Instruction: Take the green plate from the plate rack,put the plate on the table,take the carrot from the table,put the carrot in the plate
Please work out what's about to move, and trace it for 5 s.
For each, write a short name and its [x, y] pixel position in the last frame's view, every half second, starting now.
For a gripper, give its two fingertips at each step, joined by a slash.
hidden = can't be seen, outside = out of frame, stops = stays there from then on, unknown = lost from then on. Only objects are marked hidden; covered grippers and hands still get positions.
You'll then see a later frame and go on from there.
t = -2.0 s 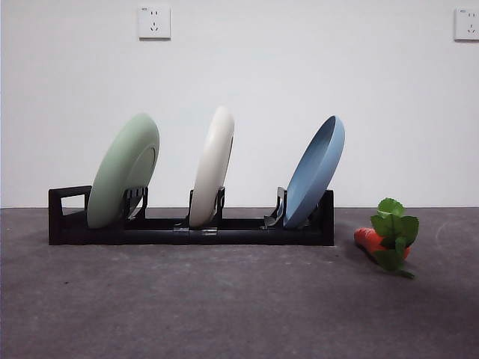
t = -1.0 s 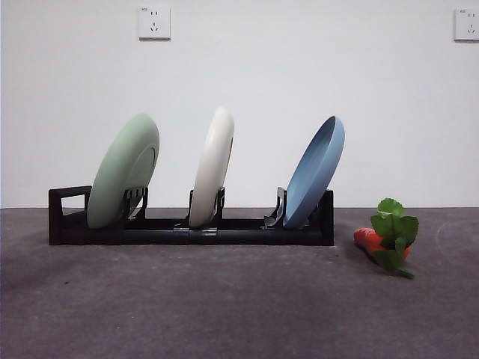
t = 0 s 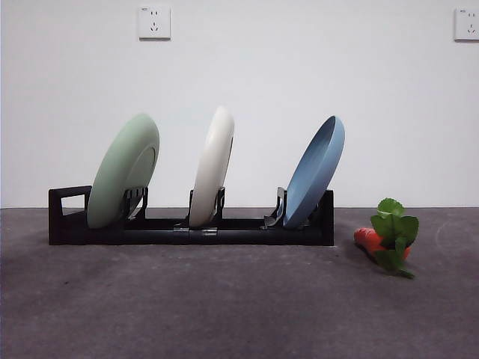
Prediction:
green plate: [123, 171] [123, 171] [123, 171] [124, 169] [126, 163] [123, 99] [90, 20] [148, 116] [194, 242] [202, 270] [203, 272]
left gripper: outside [66, 45]/[101, 16] [115, 110]/[156, 93] [123, 130]/[152, 124] [133, 124]/[151, 124] [133, 53]/[145, 55] outside [177, 140]/[182, 131] [201, 251]/[202, 239] [209, 285]/[209, 262] [239, 107]/[262, 97]

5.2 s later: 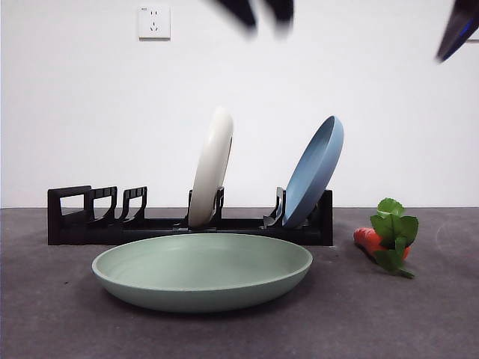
orange carrot with green leaves: [388, 239] [388, 239] [389, 239] [404, 205] [368, 131] [288, 162] [223, 253] [217, 253] stops
right gripper: [439, 61]/[478, 97] [364, 186]/[434, 201] [358, 243]/[408, 244] [375, 219]/[413, 218] [331, 148]/[374, 148] [249, 181]/[297, 179] [188, 269]/[240, 265] [183, 227]/[259, 235] [249, 94]/[336, 138] outside outside

